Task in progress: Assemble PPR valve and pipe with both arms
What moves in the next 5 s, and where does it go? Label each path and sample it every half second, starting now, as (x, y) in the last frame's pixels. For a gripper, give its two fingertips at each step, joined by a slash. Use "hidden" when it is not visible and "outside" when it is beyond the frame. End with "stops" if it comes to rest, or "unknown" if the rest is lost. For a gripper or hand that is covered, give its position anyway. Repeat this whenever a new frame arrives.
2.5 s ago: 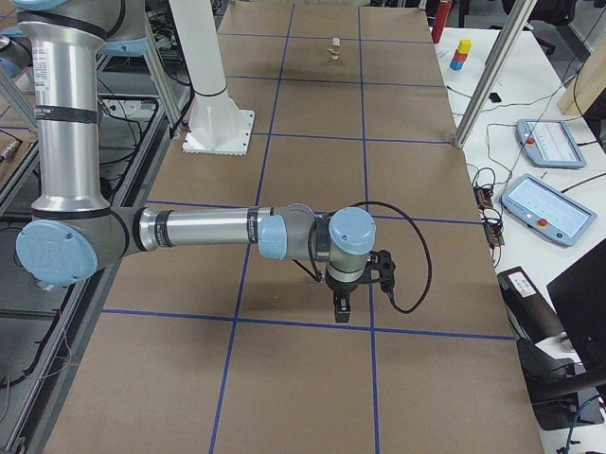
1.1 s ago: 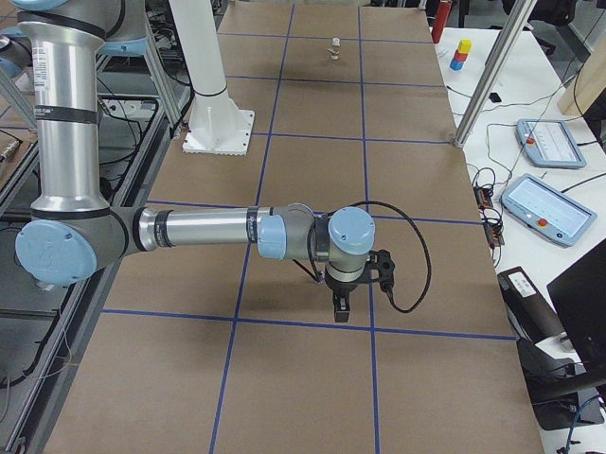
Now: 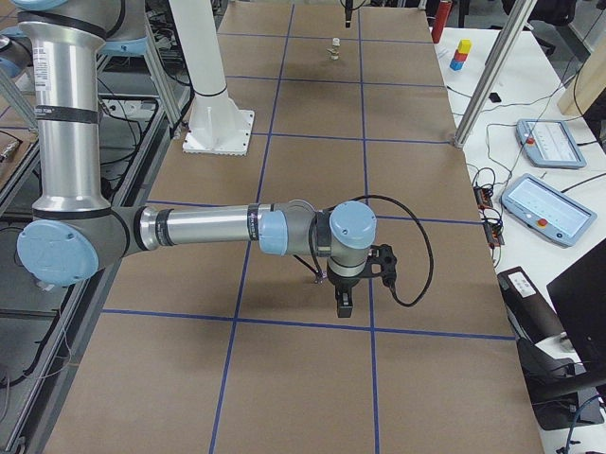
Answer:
white PPR valve: (335, 49) (335, 49) (335, 49) (335, 49) (335, 49) (336, 49) (337, 48) (339, 58) (344, 81) (349, 104) (349, 120)
robot's left gripper: (345, 23)/(344, 32) (338, 30)/(338, 38) (336, 38)/(335, 48) (335, 43)/(334, 52) (333, 45)/(332, 53) (333, 47)/(332, 52) (333, 47)/(332, 51) (339, 45)/(339, 50) (342, 75)/(343, 80) (352, 100)/(354, 106) (347, 117)/(348, 123)

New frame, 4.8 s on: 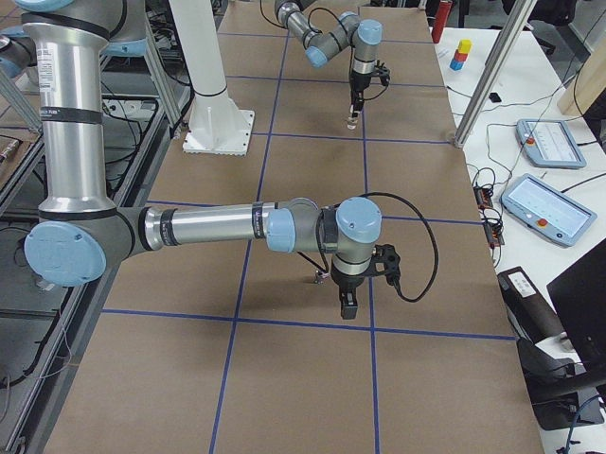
white PPR valve: (352, 117) (345, 124) (344, 126) stops
robot's left gripper: (351, 112)/(352, 118) (343, 121)/(344, 127) (342, 122)/(343, 129) (342, 123)/(343, 129) (342, 124)/(343, 130) (341, 124)/(342, 130) (341, 118)/(343, 131) (342, 116)/(344, 128) (349, 90)/(352, 100) (349, 67)/(350, 77) (348, 64)/(348, 73)
robot's right gripper: (341, 281)/(345, 314) (343, 278)/(347, 310) (343, 275)/(348, 308) (344, 275)/(349, 307) (344, 275)/(349, 307) (344, 275)/(348, 308) (343, 275)/(347, 307) (344, 274)/(348, 306) (345, 265)/(351, 295) (344, 249)/(354, 276) (328, 252)/(341, 276)

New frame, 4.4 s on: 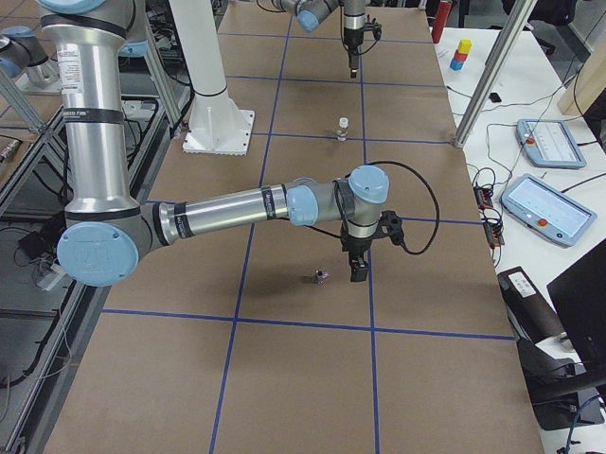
small metal pipe fitting: (321, 276) (321, 276) (321, 276) (321, 276) (321, 276) (321, 276) (321, 276) (323, 273) (324, 270) (336, 226) (351, 171)
robot's left gripper: (349, 71)/(351, 80) (348, 64)/(348, 73) (346, 64)/(347, 74) (346, 64)/(346, 73) (346, 64)/(346, 73) (345, 64)/(345, 74) (345, 64)/(345, 74) (345, 64)/(345, 74) (345, 64)/(345, 74) (345, 64)/(345, 74) (348, 54)/(346, 64)
robot's right gripper: (346, 252)/(354, 280) (334, 249)/(346, 274) (316, 259)/(329, 283) (312, 262)/(324, 284) (317, 263)/(326, 280) (316, 267)/(324, 282) (315, 270)/(322, 283) (315, 270)/(321, 282) (318, 268)/(322, 276) (343, 223)/(346, 230) (363, 157)/(365, 163)

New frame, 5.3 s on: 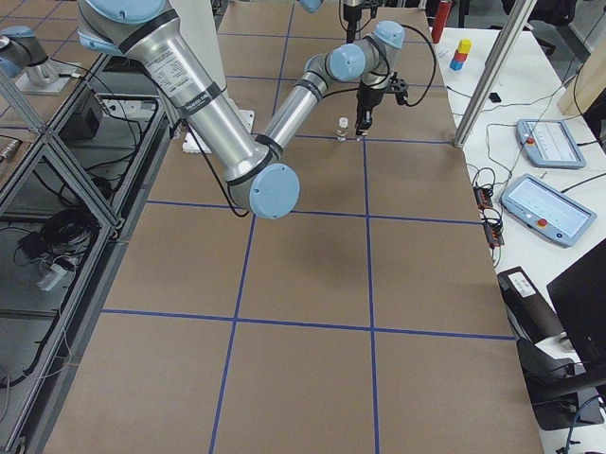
small metal pipe fitting: (360, 135) (355, 123) (350, 112) (349, 113) (347, 114) stops
robot's left gripper: (350, 45)/(347, 55) (354, 30)/(350, 40) (355, 24)/(350, 34) stops
robot's right gripper: (358, 130)/(358, 136) (352, 108)/(352, 113) (349, 107)/(348, 112) (346, 109)/(346, 113) (346, 110)/(346, 115) stops

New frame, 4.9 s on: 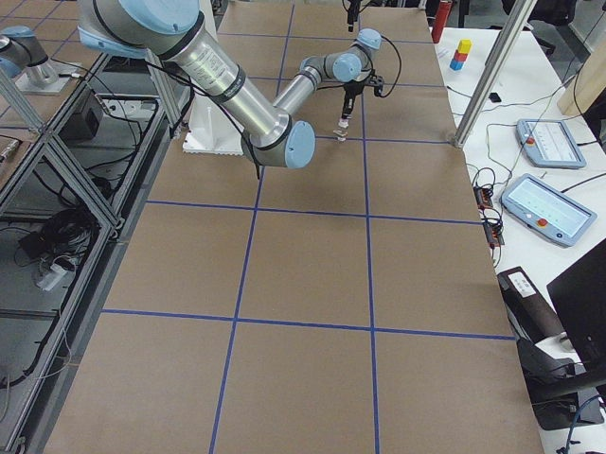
robot's left gripper: (352, 26)/(348, 35) (352, 26)/(348, 35) (352, 26)/(348, 35) (352, 26)/(348, 36) (353, 25)/(348, 34) (358, 14)/(351, 23) (350, 5)/(344, 14) outside/(337, 5) outside/(333, 5) outside/(341, 2) outside/(343, 2)
robot's right gripper: (343, 114)/(343, 119) (343, 114)/(343, 119) (343, 112)/(343, 121) (346, 105)/(345, 120) (350, 100)/(349, 117) (361, 127)/(361, 147) (363, 205)/(371, 230) (344, 259)/(351, 288) (345, 277)/(349, 309) (343, 288)/(343, 322) (337, 289)/(336, 324)

